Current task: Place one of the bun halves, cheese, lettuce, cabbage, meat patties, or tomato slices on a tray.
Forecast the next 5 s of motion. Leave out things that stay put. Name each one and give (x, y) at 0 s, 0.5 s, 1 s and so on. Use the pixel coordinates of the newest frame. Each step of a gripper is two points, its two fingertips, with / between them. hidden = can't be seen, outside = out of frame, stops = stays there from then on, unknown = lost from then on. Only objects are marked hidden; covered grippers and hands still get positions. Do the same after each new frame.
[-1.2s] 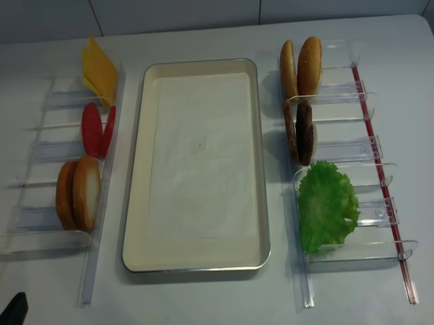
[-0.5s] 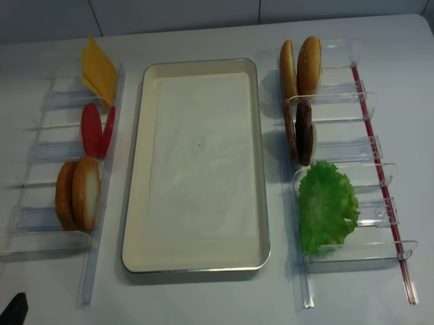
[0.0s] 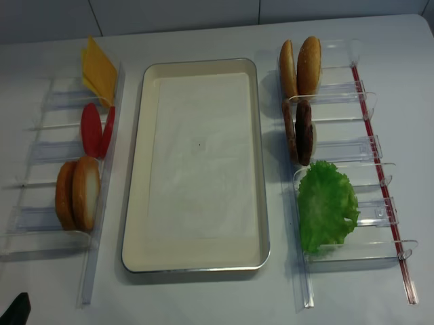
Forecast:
bun half with pale cut face: (86, 193) (86, 193) (86, 193) (86, 193) (86, 193) (86, 193) (86, 193) (86, 193) (86, 193) (84, 191) (92, 176)
black robot gripper: (26, 293)/(0, 286) (47, 262)/(11, 255) (67, 217)/(32, 214) (85, 179)/(55, 180) (91, 179)/(61, 179) (90, 180)/(62, 181) (92, 183)/(64, 184) (95, 188)/(68, 189) (87, 192)/(70, 190) (83, 189)/(67, 187) (87, 176)/(74, 176)

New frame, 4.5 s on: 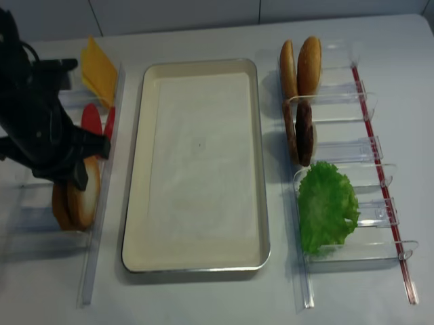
bun half with pale cut face: (83, 191) (92, 175) (121, 159) (180, 142) (198, 167) (201, 179) (198, 183) (195, 187) stops
brown bun half: (64, 196) (72, 197) (78, 198) stops
black robot gripper: (83, 189)/(67, 187) (87, 175)/(74, 175) (114, 159)/(103, 162) (172, 139)/(165, 146) (191, 162)/(183, 170) (195, 174)/(186, 181) (190, 168)/(175, 177) (184, 160)/(160, 169) (164, 142)/(135, 144) (95, 136)/(72, 138) (56, 227)/(33, 207)

